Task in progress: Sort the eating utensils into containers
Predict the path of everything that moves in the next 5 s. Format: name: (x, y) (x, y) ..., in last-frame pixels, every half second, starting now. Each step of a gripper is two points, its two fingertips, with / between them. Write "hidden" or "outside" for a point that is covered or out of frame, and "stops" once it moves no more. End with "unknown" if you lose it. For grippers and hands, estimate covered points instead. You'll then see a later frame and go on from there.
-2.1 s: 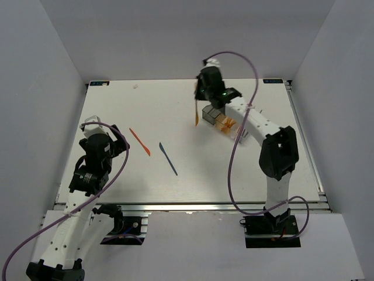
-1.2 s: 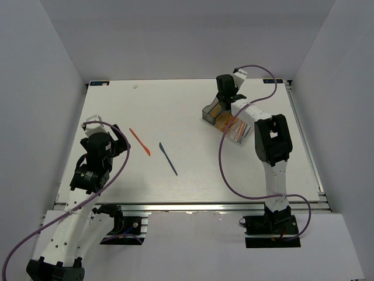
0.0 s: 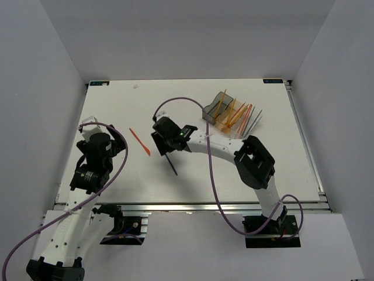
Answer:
blue plastic knife: (168, 158) (168, 158) (167, 159) (166, 159) (168, 154) (189, 122) (213, 102) (215, 104) (216, 104) hidden (217, 104)
robot's left gripper: (99, 147)/(118, 137) (99, 147)/(118, 137) (99, 147)/(119, 137) (100, 147)/(119, 137) (100, 147)/(120, 138) (100, 147)/(119, 137) (101, 147)/(120, 138) (102, 147)/(121, 138) (104, 148)/(123, 139) (124, 146)/(138, 136) (129, 136)/(135, 131)
robot's right gripper: (163, 149)/(173, 143) (174, 167)/(180, 164) (172, 164)/(178, 161) (167, 166)/(170, 164) (170, 164)/(170, 164) (200, 113)/(200, 113) (219, 99)/(219, 99) (218, 106)/(219, 107) (213, 99)/(220, 102) (205, 131)/(216, 131) (206, 150)/(216, 149)

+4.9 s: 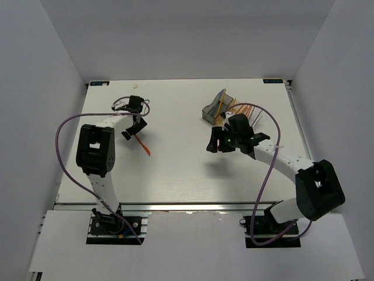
red-orange plastic knife: (140, 142) (142, 142) (149, 152) (177, 154) (186, 155) (194, 139) (215, 106) (221, 102) (220, 106) stops
robot's left gripper: (128, 137)/(138, 129) (132, 134)/(132, 133) (143, 141)/(144, 141) (178, 140)/(178, 140) (187, 140)/(187, 140) (153, 123)/(171, 116) (116, 147)/(136, 142) (121, 145)/(142, 142) (122, 145)/(142, 142) (102, 148)/(122, 139) (85, 152)/(104, 139)
robot's right gripper: (207, 148)/(217, 147) (203, 150)/(212, 148) (193, 152)/(202, 150) (183, 151)/(192, 151) (183, 148)/(186, 148) (195, 125)/(195, 125) (222, 90)/(222, 91) (224, 93)/(225, 94) (222, 97)/(226, 99) (227, 84)/(244, 88) (244, 135)/(263, 135)

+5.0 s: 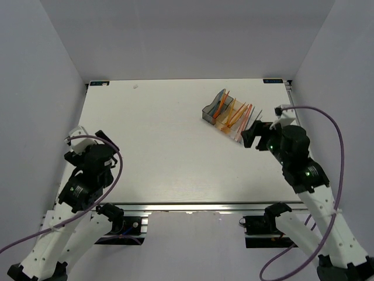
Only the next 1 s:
robot's right gripper: (243, 131)/(262, 131) (251, 147)/(270, 145) (251, 146)/(271, 145)

